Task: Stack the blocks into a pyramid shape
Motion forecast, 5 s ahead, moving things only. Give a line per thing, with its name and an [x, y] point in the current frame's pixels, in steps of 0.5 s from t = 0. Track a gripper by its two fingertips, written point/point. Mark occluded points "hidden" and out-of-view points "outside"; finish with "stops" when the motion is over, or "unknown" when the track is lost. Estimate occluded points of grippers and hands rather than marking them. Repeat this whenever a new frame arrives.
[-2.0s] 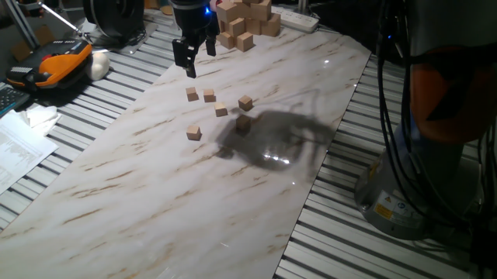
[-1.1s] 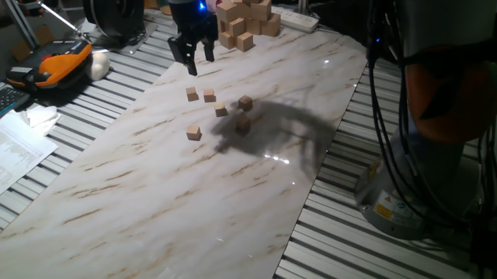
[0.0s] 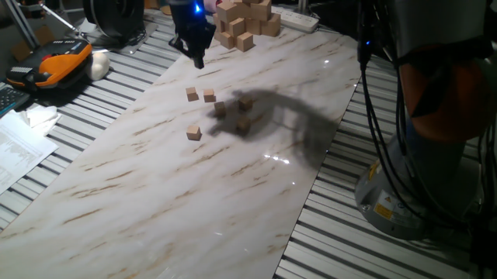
gripper: [199, 66]/[199, 66] [195, 77]/[195, 77] [192, 85]/[195, 84] [191, 91]/[200, 88] [192, 93]/[202, 90] [192, 94]/[202, 89] [192, 94]/[202, 90] [188, 98]/[201, 92] [183, 112]/[198, 104] [183, 126]/[198, 119] [185, 128]/[201, 121]

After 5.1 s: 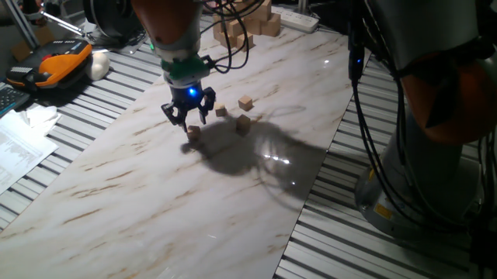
gripper: [186, 128]/[202, 122] [185, 129]/[202, 125] [185, 130]/[202, 127] [186, 131]/[203, 131] [189, 132]/[199, 132] [189, 129]/[200, 128] [191, 131]/[201, 128] [192, 132]/[202, 128] [192, 133]/[202, 128] [193, 133]/[201, 128] [195, 139]/[202, 133]

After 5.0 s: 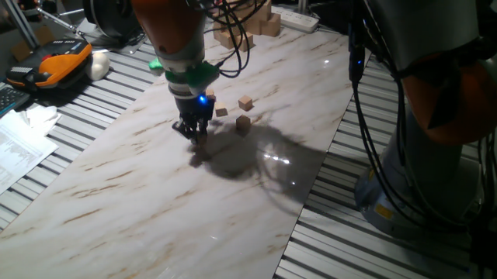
small wooden cube: [200, 138] [204, 144] [209, 146] [213, 148] stops
gripper: [195, 139]/[202, 133] [201, 148]/[207, 141] [207, 148]/[213, 141] [210, 150]/[215, 143] [209, 151]/[215, 144] [208, 151]/[215, 144] [205, 151]/[215, 139] [204, 142]/[215, 131] [213, 134]/[225, 124] [226, 129]/[239, 120] [235, 126]/[247, 117]

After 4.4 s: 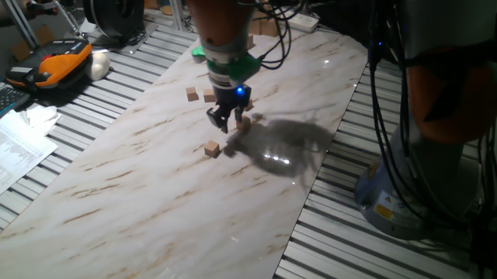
small wooden cube: [243, 123] [243, 123] [243, 123] [242, 123] [237, 122] [226, 123] [214, 129] [205, 138] [203, 140] stops
gripper: [224, 130]/[236, 121] [234, 127]/[246, 118] [239, 124]/[250, 115] [237, 128]/[248, 119] [236, 125]/[242, 120] [223, 125]/[229, 119] [207, 132]/[214, 127] [198, 139]/[206, 133] [197, 141]/[204, 135] [195, 136]/[202, 130] [196, 143]/[203, 137]

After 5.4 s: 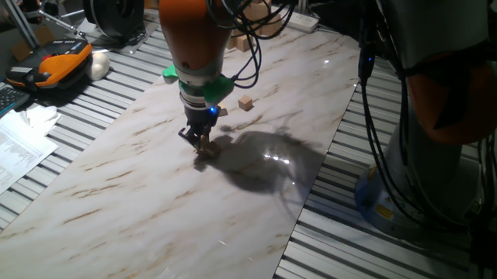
gripper: [197, 146]/[204, 140] [198, 148]/[205, 142] [198, 148]/[205, 142] [196, 150]/[207, 139] [196, 150]/[207, 139] [198, 149]/[209, 137] [201, 148]/[211, 136] [199, 147]/[210, 135] [197, 136]/[208, 125] [201, 123]/[214, 114] [208, 110]/[223, 102]

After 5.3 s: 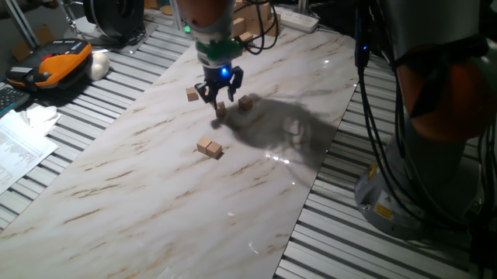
small wooden cube: [221, 109] [221, 109] [221, 109] [218, 110] [215, 110] [207, 116] [199, 130] [198, 136] [198, 138] stops
gripper: [215, 106]/[229, 100] [214, 107]/[229, 102] [213, 108]/[228, 104] [216, 110]/[225, 108] [211, 110]/[220, 108] [200, 118]/[209, 115] [193, 133]/[201, 128] [193, 137]/[201, 131] [194, 142]/[201, 136] stops

